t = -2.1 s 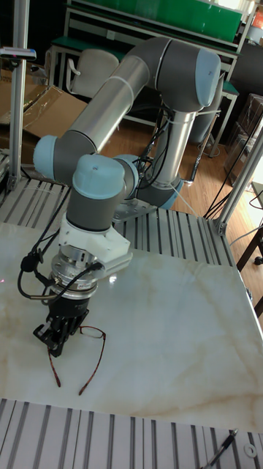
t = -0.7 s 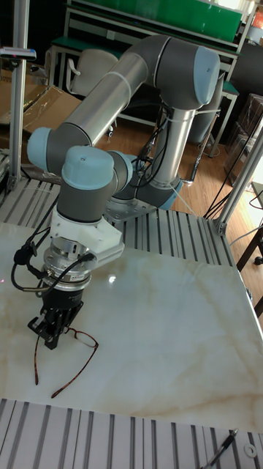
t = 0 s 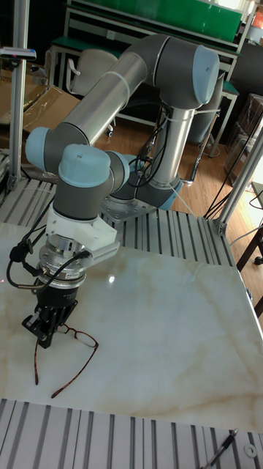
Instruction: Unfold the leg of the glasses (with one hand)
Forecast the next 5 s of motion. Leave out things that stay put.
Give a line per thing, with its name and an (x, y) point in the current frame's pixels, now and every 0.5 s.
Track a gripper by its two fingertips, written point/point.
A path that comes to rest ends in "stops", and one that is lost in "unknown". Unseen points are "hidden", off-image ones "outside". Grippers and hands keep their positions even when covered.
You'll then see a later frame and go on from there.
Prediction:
red-brown framed glasses: (66, 349) (64, 349) (63, 349) (63, 349) (63, 349) (65, 344) (68, 338) (72, 333) (73, 332) (74, 330) (75, 328)
black two-finger gripper: (44, 347)/(47, 345) (46, 344)/(50, 342) (49, 340)/(52, 339) (57, 338)/(61, 336) (66, 336)/(70, 335) (71, 335)/(74, 333) (74, 333)/(77, 331) (74, 330)/(78, 329) (74, 329)/(77, 327) (74, 328)/(77, 326) (72, 326)/(75, 324)

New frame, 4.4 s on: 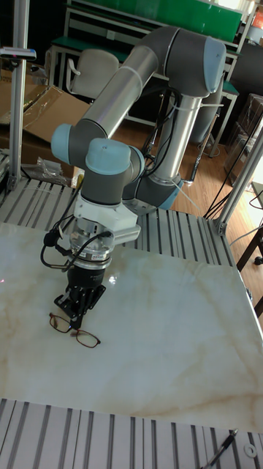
red-brown framed glasses: (74, 331) (75, 329) (75, 327) (76, 326) stops
black two-finger gripper: (74, 328)/(77, 326) (72, 326)/(76, 325) (71, 325)/(74, 323) (74, 320)/(77, 318) (78, 315)/(81, 313) (83, 310)/(86, 308) (82, 311)/(85, 309) (80, 314)/(83, 312) (76, 317)/(79, 314) (73, 318)/(76, 315) (73, 313)/(76, 311)

